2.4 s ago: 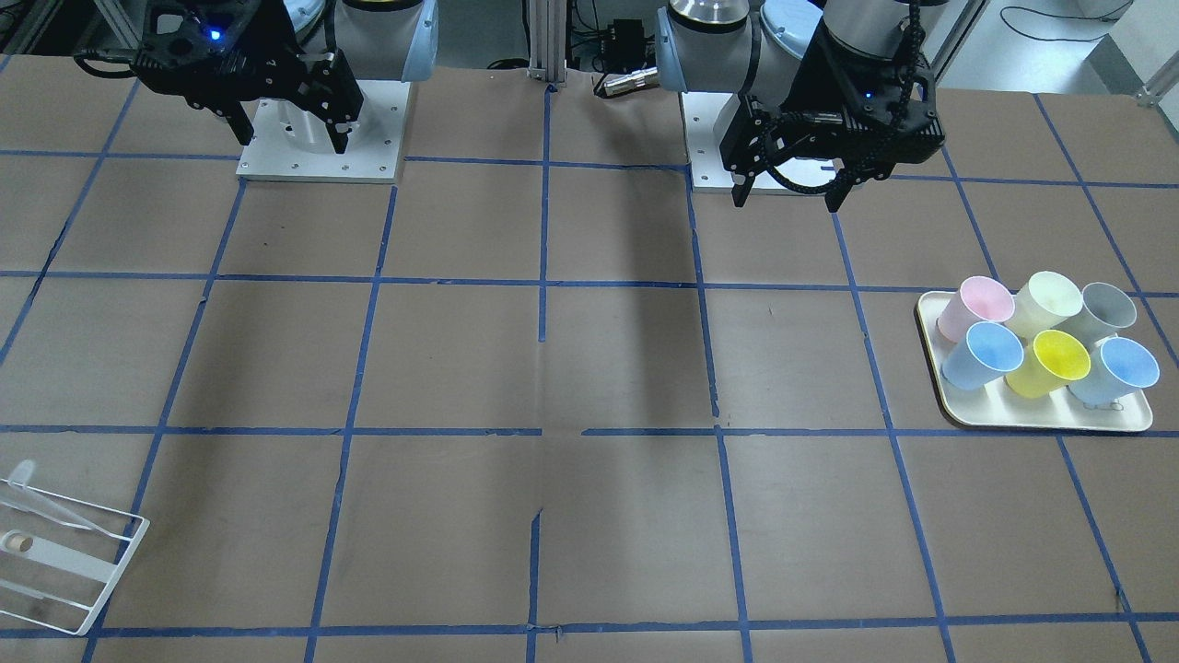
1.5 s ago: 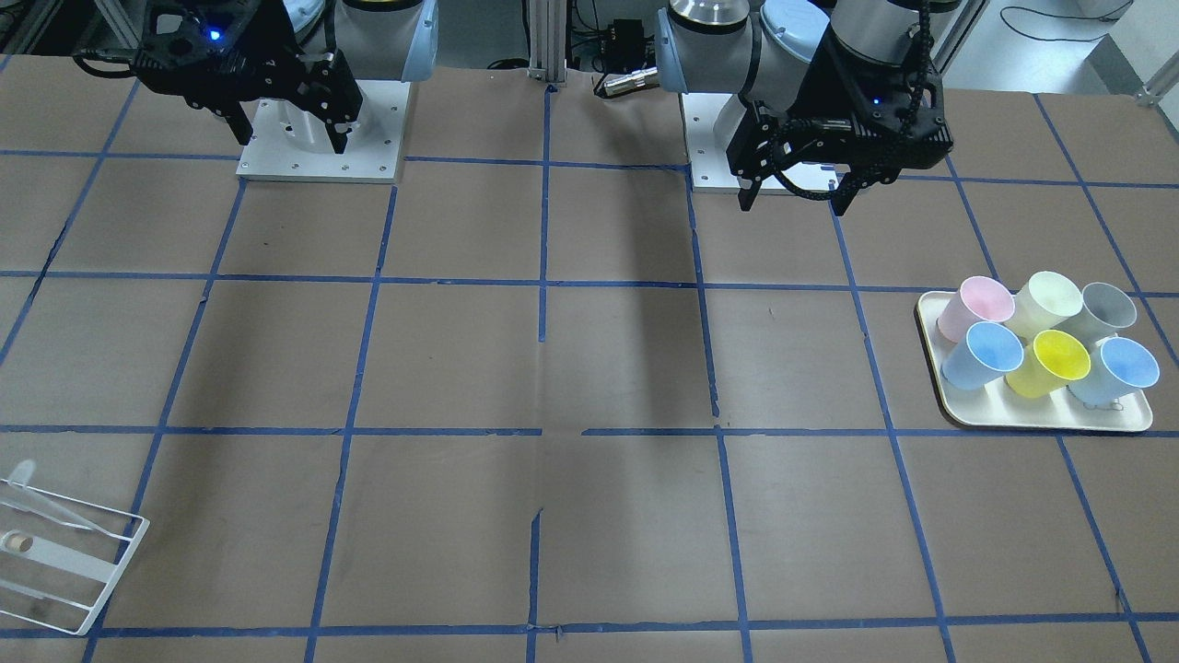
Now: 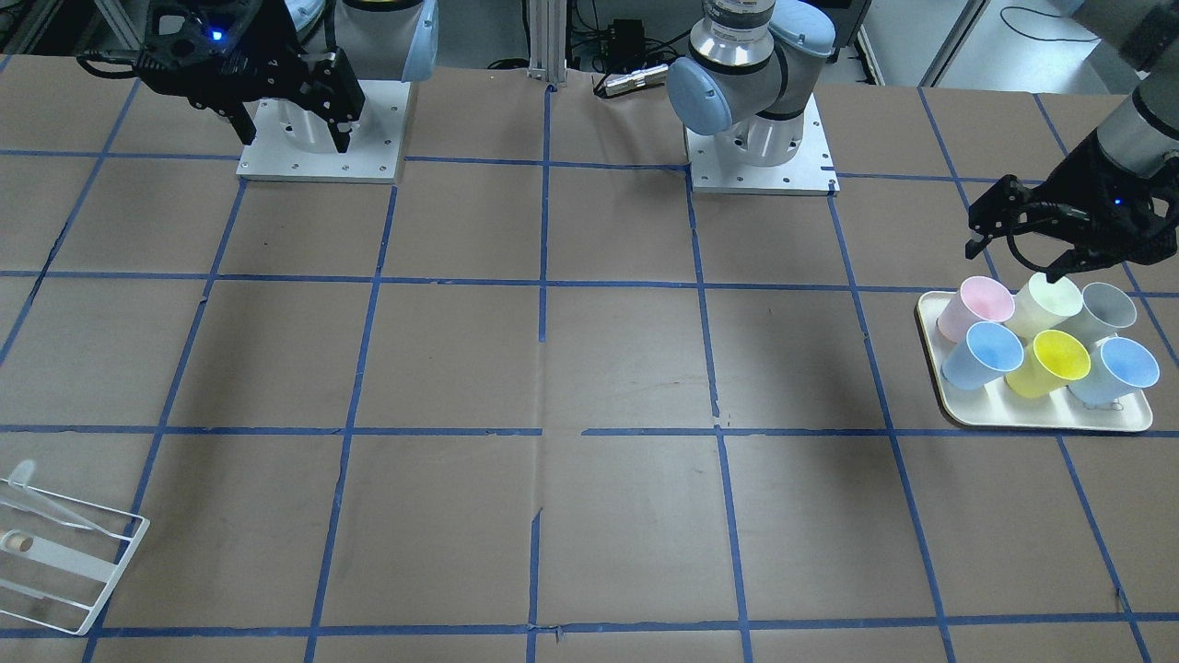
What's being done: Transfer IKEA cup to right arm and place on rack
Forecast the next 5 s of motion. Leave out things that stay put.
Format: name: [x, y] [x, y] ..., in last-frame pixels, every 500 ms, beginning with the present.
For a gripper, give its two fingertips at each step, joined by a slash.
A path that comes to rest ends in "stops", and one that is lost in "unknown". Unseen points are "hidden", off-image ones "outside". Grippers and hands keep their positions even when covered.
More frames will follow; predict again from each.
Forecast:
pale pink cup: [975, 308] [975, 308] [975, 308] [974, 307] [970, 306] [965, 304] [916, 266] [866, 229] [812, 191] [687, 157] [624, 145]
robot's left gripper: [1043, 276]/[969, 254] [1057, 300]/[990, 271] [1045, 302]/[987, 269] [1039, 315]/[984, 285] [1014, 314]/[977, 294] [1000, 311]/[987, 304] [1005, 300]/[1004, 299] [966, 254]/[965, 254] [838, 200]/[837, 200] [710, 168]/[709, 167] [639, 159]/[639, 158]
robot's right gripper: [343, 149]/[259, 142] [354, 148]/[271, 143] [368, 147]/[286, 146] [373, 147]/[292, 147] [374, 147]/[293, 148] [403, 144]/[328, 154] [462, 115]/[398, 155] [483, 80]/[443, 150] [503, 84]/[489, 157] [501, 90]/[505, 157] [501, 102]/[509, 162]

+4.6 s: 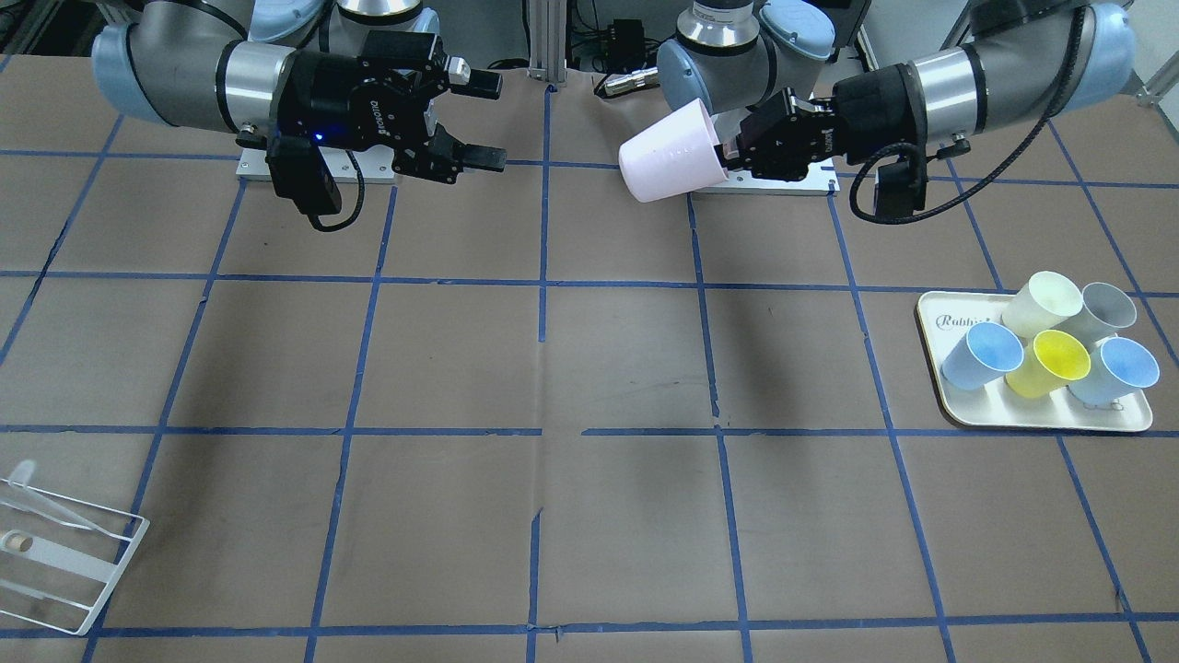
pale pink cup: [672, 153] [617, 144] [577, 132] [550, 118] [542, 111] [534, 105] [536, 99] [534, 100] [519, 113] [480, 145] [416, 179]
robot's left gripper: [699, 166]/[698, 165] [633, 157]/[632, 156] [597, 144]/[597, 143] [574, 132]/[574, 131] [562, 126]/[561, 125] [560, 123]/[560, 121] [560, 118]/[560, 117] [567, 129]/[561, 107] [614, 149]/[601, 104] [711, 170]/[669, 136] [765, 205]/[692, 184]
robot's right gripper: [501, 92]/[506, 157] [501, 105]/[509, 164] [498, 115]/[511, 168] [500, 109]/[513, 161] [506, 108]/[518, 153] [508, 99]/[519, 139] [513, 96]/[523, 130] [513, 98]/[522, 130] [503, 102]/[514, 134] [449, 131]/[466, 159] [422, 187]/[411, 206]

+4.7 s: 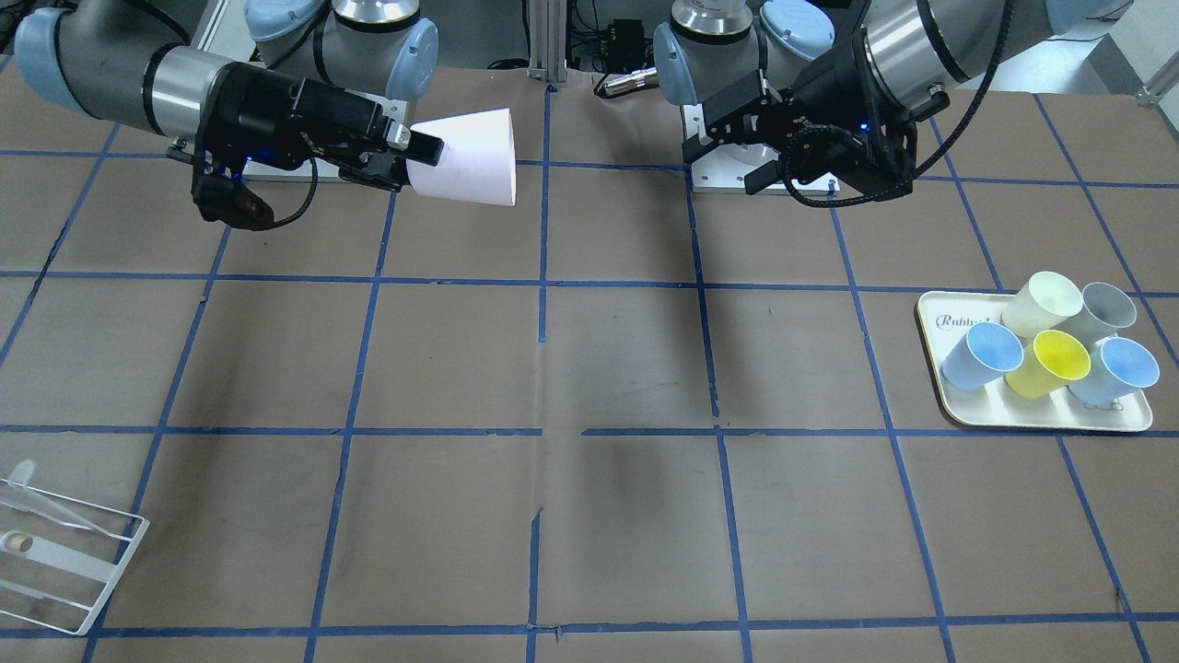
pale pink cup: [464, 158] [382, 194] [300, 230] [203, 293] [105, 357] [65, 400] [33, 440] [29, 453] [31, 459] [33, 465] [42, 478]
robot's left gripper: [742, 186]/[686, 157] [781, 213]/[702, 199] [807, 232]/[725, 232] [811, 244]/[728, 246] [810, 247]/[727, 247] [813, 261]/[728, 261] [828, 259]/[742, 263] [844, 253]/[756, 258] stops
robot's right gripper: [442, 157]/[449, 182] [392, 203]/[370, 217] [312, 222]/[268, 234] [231, 273]/[170, 290] [143, 342]/[69, 367] [60, 388]/outside [49, 420]/outside [52, 431]/outside [56, 438]/outside [59, 444]/outside [68, 451]/outside

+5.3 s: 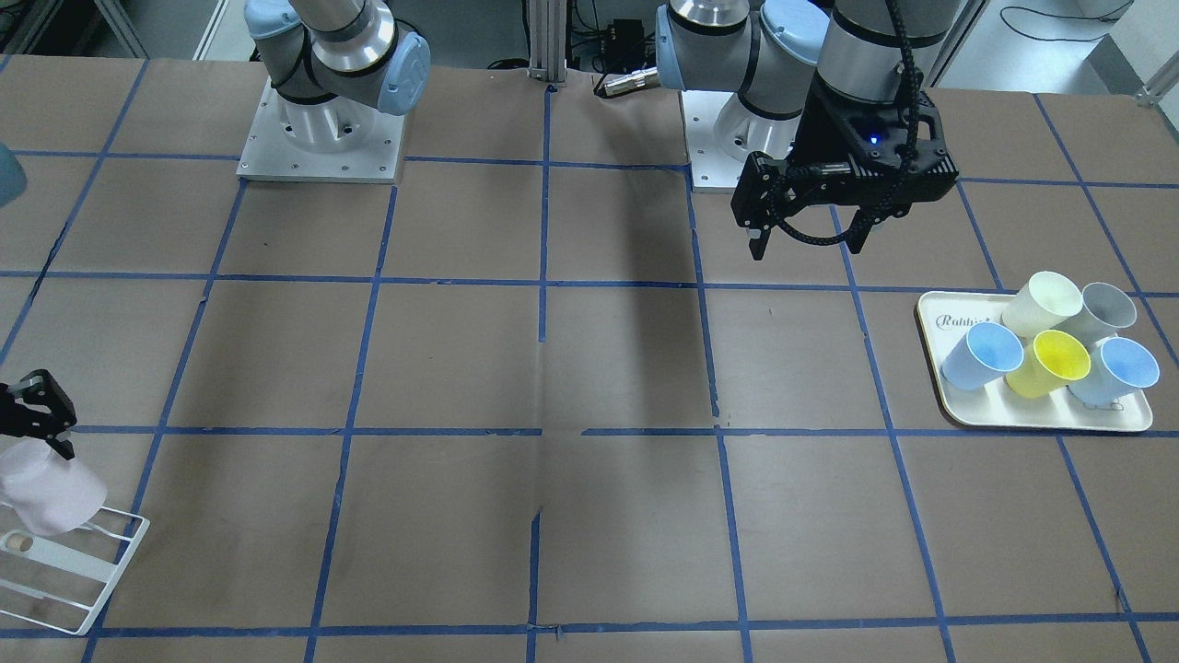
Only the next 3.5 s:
robot's right gripper: [72, 452]/outside [75, 442]/outside [76, 385]/outside [156, 279]/[60, 295] [305, 219]/[219, 222] [342, 164]/[260, 158] [339, 152]/[256, 145] [329, 170]/[242, 162]

